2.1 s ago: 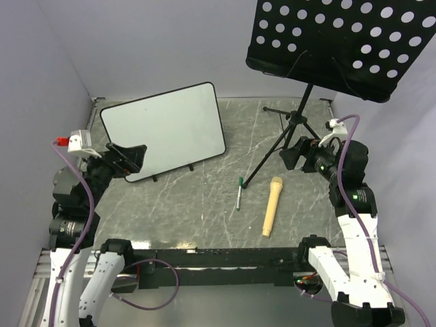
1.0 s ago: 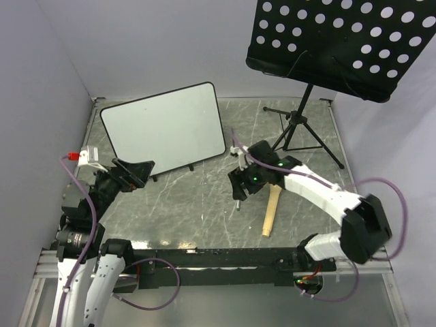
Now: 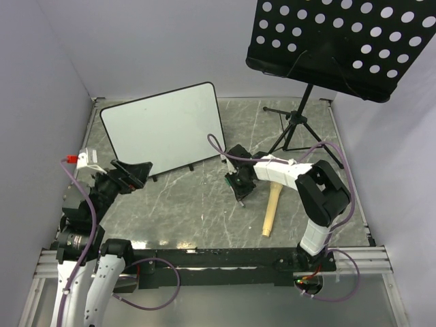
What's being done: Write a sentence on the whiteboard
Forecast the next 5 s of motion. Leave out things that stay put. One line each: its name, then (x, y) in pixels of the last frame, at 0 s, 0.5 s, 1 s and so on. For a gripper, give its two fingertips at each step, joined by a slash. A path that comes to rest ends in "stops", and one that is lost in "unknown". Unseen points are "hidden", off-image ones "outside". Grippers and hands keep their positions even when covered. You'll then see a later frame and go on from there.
white marker pen: (236, 193) (232, 191) (223, 184) (221, 184) (221, 185) (217, 179) (212, 144) (217, 117) (223, 121) (228, 125) (231, 128)
green marker cap: (228, 182) (223, 179) (213, 171) (210, 171) (210, 172) (204, 168) (192, 140) (193, 118) (199, 123) (204, 123) (207, 124)
robot's left gripper: (133, 166)/(150, 162) (155, 177)/(166, 173) (177, 182)/(181, 176) (202, 174)/(210, 169) (208, 170)/(213, 169) (210, 169)/(211, 169) (186, 134)/(185, 134) (201, 106)/(200, 106) (200, 116)/(199, 115) (203, 118)/(203, 117) (211, 118)/(211, 118)
robot's right gripper: (237, 200)/(240, 199) (236, 196)/(237, 196) (225, 191)/(226, 189) (223, 191)/(224, 190) (223, 192)/(223, 191) (221, 199)/(227, 185) (246, 164)/(250, 136) (231, 147)/(234, 132) (233, 136)/(236, 123) (228, 136)/(232, 126) (228, 139)/(230, 129)

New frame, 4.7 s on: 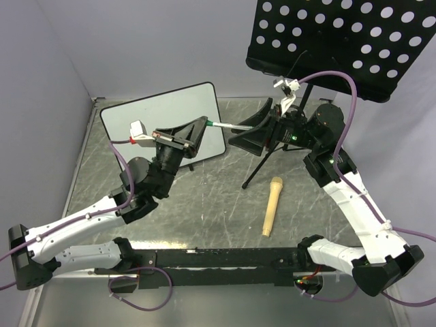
white marker pen: (230, 126) (232, 129) (234, 131) (234, 131) (234, 131) (234, 131) (234, 131) (228, 135) (232, 139) (240, 153) (240, 160)
green marker cap: (206, 123) (208, 125) (210, 127) (210, 127) (210, 128) (210, 128) (209, 128) (203, 132) (187, 141) (192, 194) (198, 199)
robot's left gripper: (205, 117)/(205, 117) (212, 119)/(212, 119) (211, 122)/(211, 122) (210, 122)/(209, 121) (210, 123)/(209, 123) (209, 123)/(209, 123) (209, 123)/(209, 122) (206, 131)/(206, 130) (181, 129)/(181, 128) (192, 189)/(192, 189) (198, 201)/(199, 198)
robot's right gripper: (228, 139)/(231, 129) (228, 137)/(230, 129) (225, 135)/(227, 128) (225, 134)/(227, 129) (226, 133)/(227, 129) (225, 132)/(226, 129) (226, 130)/(226, 129) (226, 136)/(226, 135) (233, 137)/(233, 136) (239, 152)/(240, 150) (237, 162)/(238, 160)

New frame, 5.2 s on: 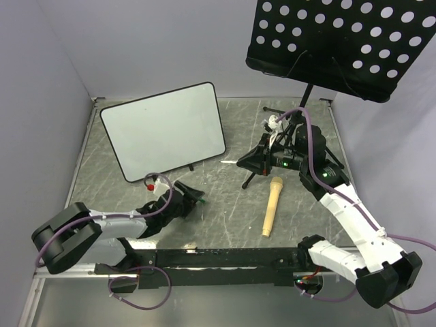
white marker pen: (240, 162) (239, 163) (236, 161) (231, 163) (229, 165) (227, 168) stops
robot's left gripper: (195, 203)/(203, 192) (162, 165)/(180, 157) (86, 143)/(108, 129) (91, 145)/(106, 134) (103, 146)/(114, 142) (114, 143)/(123, 143) (119, 144)/(123, 144) (125, 149)/(128, 149) (130, 156)/(132, 156) (128, 160)/(130, 160) (125, 161)/(127, 161)
robot's right gripper: (237, 162)/(238, 161) (236, 163)/(237, 162) (232, 162)/(233, 160) (225, 165)/(226, 163) (223, 168)/(224, 166) stops

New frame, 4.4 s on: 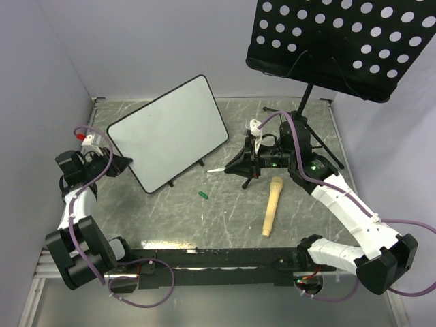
white marker pen: (227, 168) (226, 169) (225, 170) (220, 170) (202, 156) (183, 149) (192, 140) (191, 141) (168, 147) (148, 147) (145, 145)
robot's left gripper: (129, 159)/(130, 159) (125, 161)/(127, 161) (114, 164)/(127, 162) (107, 161)/(123, 156) (97, 145)/(113, 138) (103, 142)/(112, 134) (100, 137)/(110, 131) (101, 138)/(112, 130) (102, 141)/(113, 132) (106, 144)/(115, 137) (110, 140)/(116, 136)
robot's right gripper: (224, 170)/(225, 168) (223, 171)/(224, 169) (223, 172)/(223, 170) (220, 174)/(221, 172) (203, 158)/(203, 156) (178, 150)/(179, 148) (187, 142)/(187, 139) (198, 144)/(198, 142) (165, 152)/(165, 149) (143, 149)/(143, 147) (139, 144)/(140, 142)

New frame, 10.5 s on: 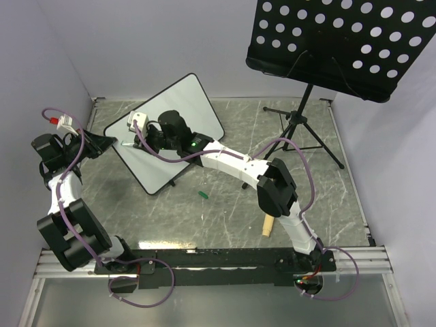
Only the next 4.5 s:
white marker pen: (138, 145) (140, 148) (143, 147) (146, 147) (149, 150) (148, 153) (146, 155) (146, 139) (151, 144) (152, 151)
robot's right gripper: (134, 146)/(135, 144) (136, 149)/(137, 147) (141, 149)/(142, 147) (145, 149)/(146, 147) (147, 152)/(148, 150) (146, 154)/(147, 152) (144, 157)/(145, 155) (143, 141)/(144, 139) (148, 147)/(149, 145) (151, 154)/(151, 152)

